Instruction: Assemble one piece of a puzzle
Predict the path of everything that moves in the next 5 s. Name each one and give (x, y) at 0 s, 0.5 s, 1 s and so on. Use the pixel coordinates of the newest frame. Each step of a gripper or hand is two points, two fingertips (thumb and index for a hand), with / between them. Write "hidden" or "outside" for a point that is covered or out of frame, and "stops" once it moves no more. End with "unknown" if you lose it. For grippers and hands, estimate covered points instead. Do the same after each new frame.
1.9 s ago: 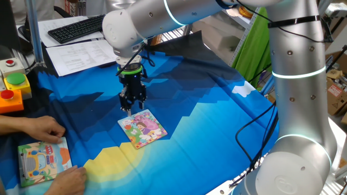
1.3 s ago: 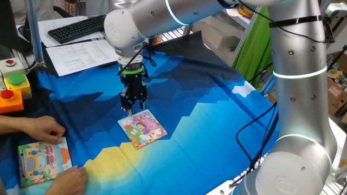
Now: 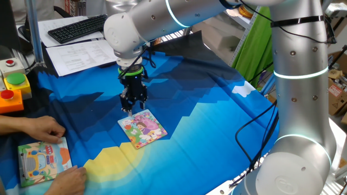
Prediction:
gripper: (131, 116)/(141, 109) (132, 115)/(142, 109) (134, 117)/(144, 110) (135, 119)/(146, 112) (134, 120)/(145, 113) (134, 120)/(144, 113) (136, 119)/(143, 115) (137, 119)/(142, 115) (138, 118)/(141, 116) (137, 118)/(141, 116) (133, 120)/(142, 114)

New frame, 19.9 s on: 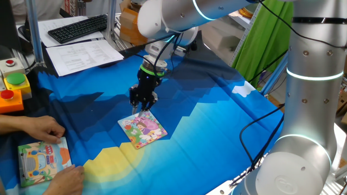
gripper: (134, 114)/(140, 117) (137, 115)/(137, 115) (138, 115)/(138, 115) (139, 115)/(139, 115) (146, 115)/(146, 115) (149, 115)/(149, 115) (147, 115)/(147, 115) stops

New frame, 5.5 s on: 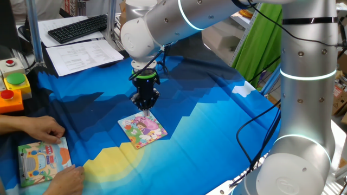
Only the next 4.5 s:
hand on the left: (60, 141)/(59, 136) (60, 141)/(59, 136) (60, 141)/(59, 136) (59, 141)/(59, 136) (55, 142)/(56, 138) (74, 129)/(83, 125) (106, 116)/(118, 109) (128, 114)/(139, 113) (131, 119)/(141, 119) (138, 118)/(140, 114)

